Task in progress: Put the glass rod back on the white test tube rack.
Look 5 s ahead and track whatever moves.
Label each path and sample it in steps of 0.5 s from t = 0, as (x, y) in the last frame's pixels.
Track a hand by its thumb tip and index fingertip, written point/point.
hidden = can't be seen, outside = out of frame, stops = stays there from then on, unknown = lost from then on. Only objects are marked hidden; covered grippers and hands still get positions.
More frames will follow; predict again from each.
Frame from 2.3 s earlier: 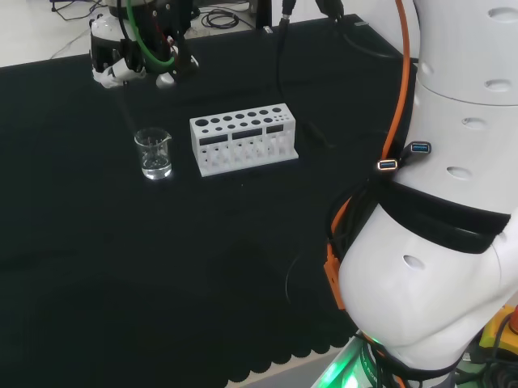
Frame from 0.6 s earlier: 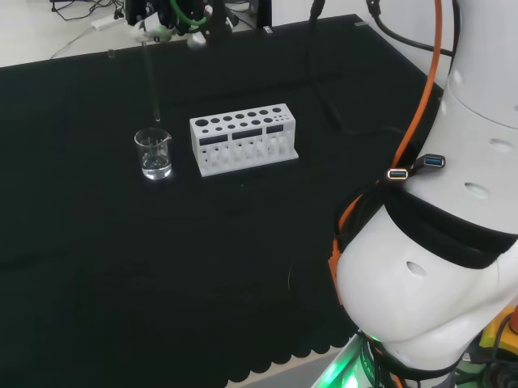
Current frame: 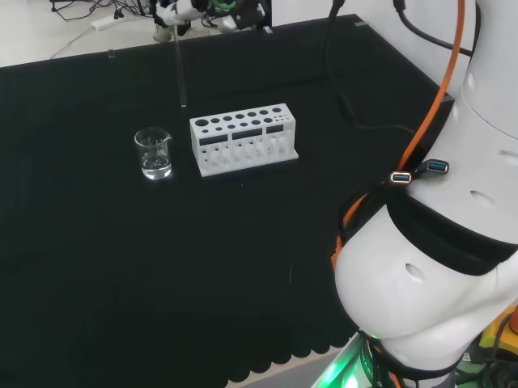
clear glass rod: (179, 57) (211, 52) (244, 46) (248, 48) (252, 51) (250, 55) (244, 61) (244, 66) (246, 70) stops
five-fingered robot hand: (169, 19)/(163, 17) (206, 14)/(199, 11) (243, 9)/(236, 6) (247, 12)/(240, 8) (251, 14)/(244, 10) (249, 18)/(241, 14) (243, 23)/(235, 19) (243, 30)/(236, 25) (245, 35)/(237, 30) stops

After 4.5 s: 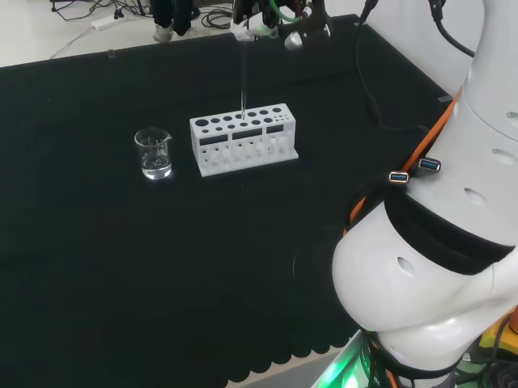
clear glass rod: (244, 72) (245, 72) (245, 72) (245, 72) (247, 73) (246, 75) (245, 78) (244, 82) (243, 85) (243, 95) (242, 105)
five-fingered robot hand: (243, 36)/(236, 32) (244, 36)/(236, 32) (245, 36)/(237, 32) (245, 37)/(237, 32) (247, 37)/(239, 32) (245, 39)/(238, 35) (244, 43)/(237, 38) (243, 46)/(235, 41) (242, 50)/(234, 45) (242, 60)/(234, 55) (240, 71)/(232, 67)

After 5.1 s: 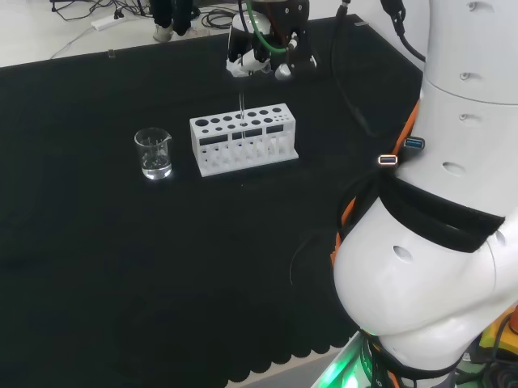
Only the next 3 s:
five-fingered robot hand: (240, 72)/(231, 68) (240, 77)/(232, 73) (242, 81)/(231, 69) (246, 78)/(226, 61) (244, 74)/(225, 54) (247, 65)/(225, 46) (245, 48)/(223, 27)

